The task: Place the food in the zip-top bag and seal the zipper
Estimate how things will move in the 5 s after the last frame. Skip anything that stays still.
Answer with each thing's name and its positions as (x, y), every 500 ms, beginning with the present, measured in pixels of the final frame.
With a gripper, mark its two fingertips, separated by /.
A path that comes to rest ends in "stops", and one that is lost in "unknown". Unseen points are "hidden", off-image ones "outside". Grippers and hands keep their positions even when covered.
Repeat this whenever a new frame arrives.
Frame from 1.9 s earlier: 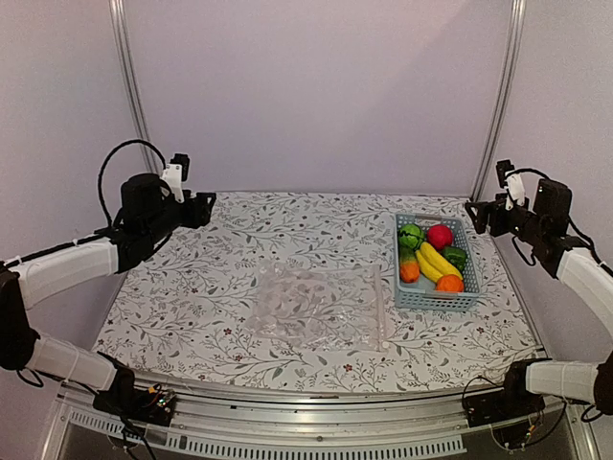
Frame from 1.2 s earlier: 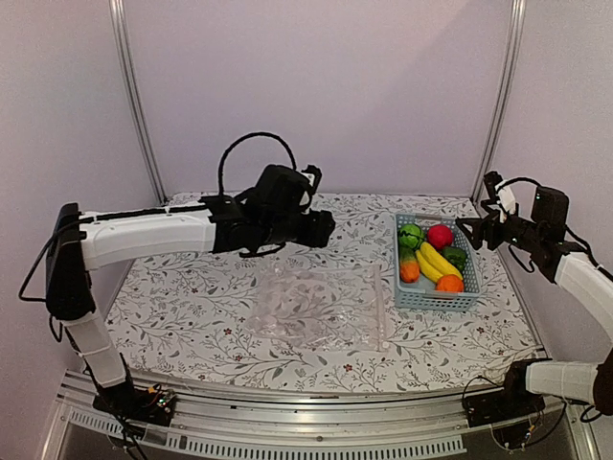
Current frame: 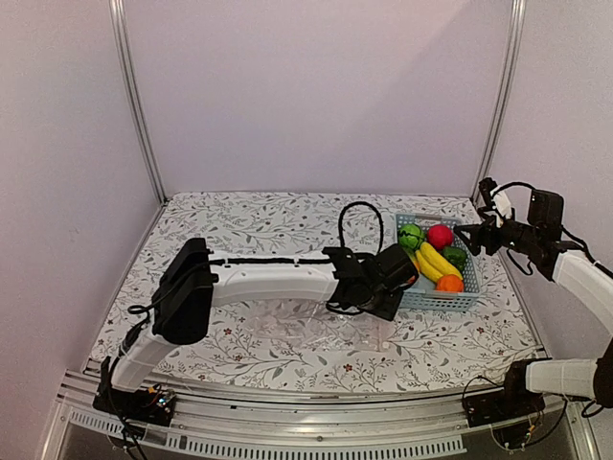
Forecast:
clear zip-top bag: (320, 307) (316, 307) (287, 303) (274, 296) (293, 285) (298, 281) (298, 281) (299, 282) (300, 280) (296, 274) (273, 252)
robot's left gripper: (366, 295)/(391, 305) (368, 306)/(377, 310) (327, 317)/(327, 317) (309, 305)/(309, 305) (315, 271)/(316, 272) (323, 264)/(323, 265) (314, 267)/(317, 271) (312, 265)/(327, 282) (311, 268)/(317, 275) (317, 261)/(317, 262) (289, 241)/(289, 241)
robot's right gripper: (456, 228)/(479, 211) (456, 228)/(479, 211) (456, 229)/(479, 212) (453, 234)/(470, 216) (404, 242)/(408, 216) (369, 263)/(369, 239) (356, 250)/(356, 249) (350, 260)/(350, 259) (353, 255)/(353, 255) (354, 259)/(354, 257) (396, 221)/(401, 205)

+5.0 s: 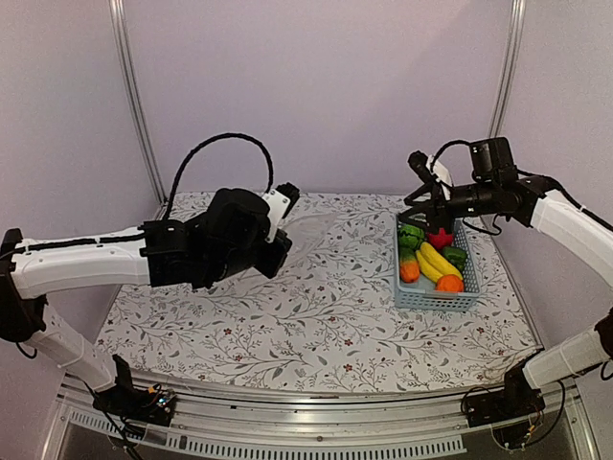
clear zip-top bag: (271, 250) (270, 245) (280, 235) (291, 225) (302, 218) (313, 227) (324, 236) (326, 238) (317, 236) (313, 242) (319, 250)
green toy watermelon: (411, 237) (411, 237) (412, 232) (414, 227) (417, 212) (384, 191) (358, 186) (358, 203) (364, 214) (356, 220) (356, 231)
robot's left gripper: (284, 236)/(284, 236) (271, 222)/(272, 222) (309, 228)/(309, 228) (315, 214)/(315, 214) (296, 196)/(296, 197) (322, 213)/(323, 213) (344, 216)/(345, 216) (338, 209)/(338, 209) (344, 202)/(345, 202) (350, 205)/(351, 205) (345, 219)/(345, 219)
robot's right gripper: (399, 218)/(405, 203) (410, 223)/(430, 208) (407, 233)/(428, 222) (403, 239)/(421, 230) (414, 219)/(430, 211) (398, 197)/(408, 181) (357, 193)/(361, 176) (363, 213)/(371, 196) (366, 221)/(377, 204) (356, 226)/(367, 211) (358, 224)/(372, 204)

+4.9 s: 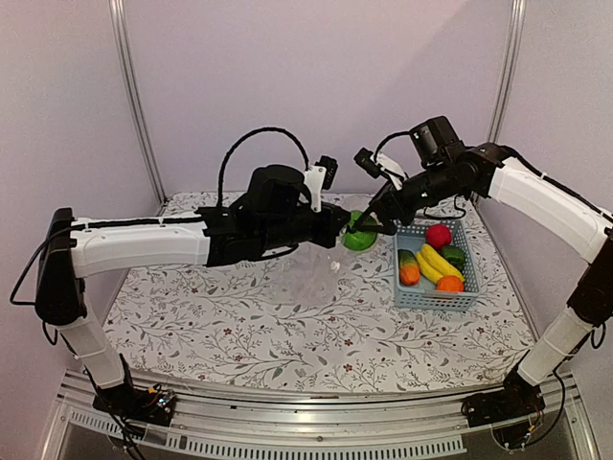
clear zip-top bag: (319, 252) (320, 240) (322, 237) (324, 234) (327, 227) (310, 209) (263, 196) (269, 218) (274, 225) stops
green toy watermelon: (358, 231) (342, 235) (324, 247) (311, 255) (317, 250) (311, 241) (247, 225) (249, 231) (256, 234) stops
red toy apple: (439, 237) (439, 237) (439, 237) (439, 237) (439, 237) (439, 237) (439, 237) (439, 237) (439, 237) (438, 236) (439, 217)
robot's left gripper: (347, 215)/(347, 215) (330, 214)/(330, 214) (327, 207)/(327, 207) (324, 205)/(324, 205) (313, 198)/(314, 199) (298, 176)/(298, 176) (262, 161)/(263, 161) (288, 199)/(288, 200) stops
robot's right gripper: (356, 227)/(371, 207) (372, 224)/(382, 207) (365, 232)/(379, 217) (361, 228)/(364, 225) (365, 218)/(365, 218) (367, 185)/(374, 180) (410, 190)/(419, 185) (433, 225)/(446, 219) (430, 235)/(449, 227) (428, 239)/(447, 230) (433, 225)/(451, 217)

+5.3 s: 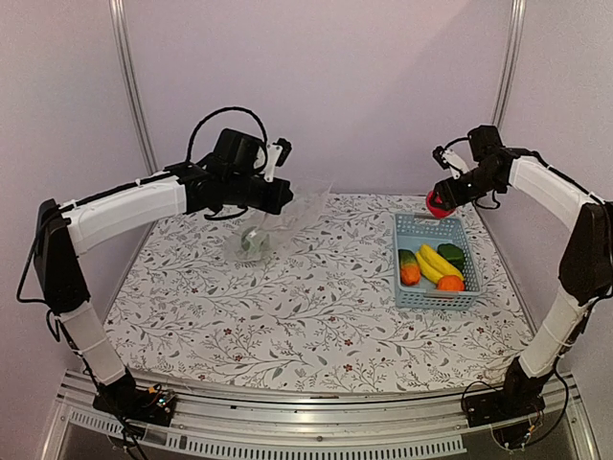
clear zip-top bag: (277, 220) (289, 220) (309, 223) (316, 229) (317, 233) (319, 234) (322, 233) (324, 232) (321, 228) (311, 211) (311, 211)
green toy watermelon: (255, 241) (265, 243) (299, 246) (304, 255) (301, 267) (303, 267) (303, 266) (305, 265) (306, 265) (298, 255) (295, 247)
red toy apple: (441, 202) (382, 192) (354, 164) (348, 184) (350, 196) (348, 201) (345, 203) (341, 211) (325, 246) (315, 236) (316, 231)
robot's left gripper: (291, 198)/(292, 198) (303, 196)/(303, 197) (321, 190)/(322, 190) (327, 190)/(328, 190) (331, 189)/(331, 189) (329, 188)/(329, 188) (330, 188)/(330, 188) (319, 180)/(330, 182) (310, 188)/(311, 189) (292, 154)/(293, 155) (312, 177)/(312, 177)
robot's right gripper: (432, 203)/(449, 196) (378, 193)/(386, 182) (351, 165)/(355, 155) (344, 193)/(351, 183) (345, 195)/(356, 179) (354, 184)/(369, 169) (364, 190)/(378, 181) (365, 194)/(365, 194) (362, 196)/(364, 195) (406, 162)/(416, 161) (430, 224)/(443, 220)

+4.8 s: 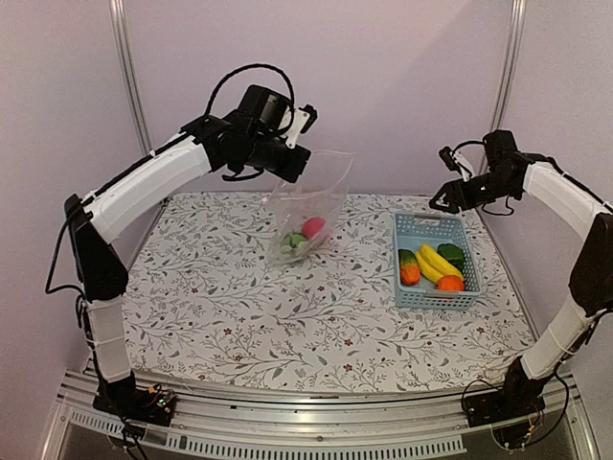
clear zip-top bag: (307, 206) (319, 221) (321, 223) (322, 224) (322, 223) (322, 222) (322, 215) (327, 217) (338, 227) (336, 228) (334, 220)
green toy watermelon: (294, 246) (296, 248) (296, 248) (296, 248) (296, 248) (296, 247) (299, 246) (311, 252) (333, 267) stops
red toy apple: (314, 229) (321, 235) (322, 236) (323, 237) (322, 236) (321, 234) (320, 231) (327, 234) (340, 245) (339, 245) (334, 244)
green and orange toy papaya: (408, 267) (408, 267) (408, 267) (407, 265) (412, 236) (410, 194) (381, 149) (357, 141) (348, 143) (342, 166) (325, 247)
robot's left gripper: (302, 165)/(303, 165) (321, 193)/(321, 193) (317, 194)/(318, 194) (319, 196)/(319, 196) (319, 194)/(319, 194) (320, 191)/(320, 191) (326, 177)/(327, 177) (331, 173)/(332, 173) (333, 166)/(333, 166) (331, 173)/(332, 173) (327, 172)/(328, 172)
robot's right gripper: (431, 204)/(444, 201) (416, 245)/(426, 242) (408, 266)/(421, 264) (406, 267)/(417, 267) (414, 240)/(423, 238) (415, 208)/(423, 205) (391, 166)/(396, 160) (361, 152)/(366, 145) (353, 158)/(359, 152) (347, 171)/(357, 161) (354, 167)/(368, 156)

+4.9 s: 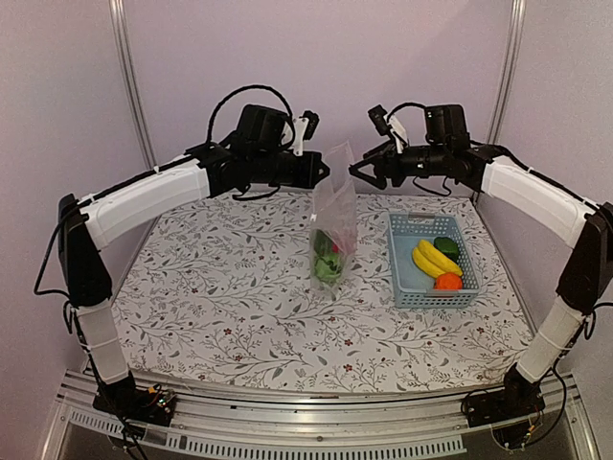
clear zip-top bag: (333, 219) (336, 222) (339, 222) (323, 214) (288, 200) (269, 207) (275, 224) (276, 226) (278, 228) (282, 227) (286, 227)
green toy watermelon: (329, 268) (330, 268) (330, 268) (311, 257) (269, 235) (243, 229) (245, 236) (246, 236) (246, 236) (253, 239) (257, 241)
red toy apple: (334, 244) (336, 245) (336, 245) (319, 236) (282, 217) (261, 212) (262, 220) (262, 220) (262, 220) (269, 223) (274, 225)
green and orange toy papaya: (325, 247) (325, 248) (325, 247) (305, 238) (267, 221) (255, 222) (268, 235) (269, 235) (270, 235) (276, 237) (281, 238)
robot's left gripper: (327, 172)/(328, 172) (329, 173)/(330, 174) (335, 183)/(344, 185) (317, 178)/(317, 178) (283, 162)/(283, 162) (274, 179)/(274, 180) (275, 201)/(284, 206) (279, 209)/(281, 210) (285, 215)/(285, 215) (295, 210)/(296, 210) (300, 207)/(300, 207)
robot's right gripper: (351, 171)/(364, 159) (356, 149)/(370, 145) (357, 173)/(358, 173) (362, 168)/(363, 168) (359, 143)/(369, 144) (395, 183)/(406, 181) (396, 197)/(407, 194) (400, 210)/(413, 206) (422, 215)/(438, 209) (432, 235)/(448, 226) (440, 245)/(457, 235)

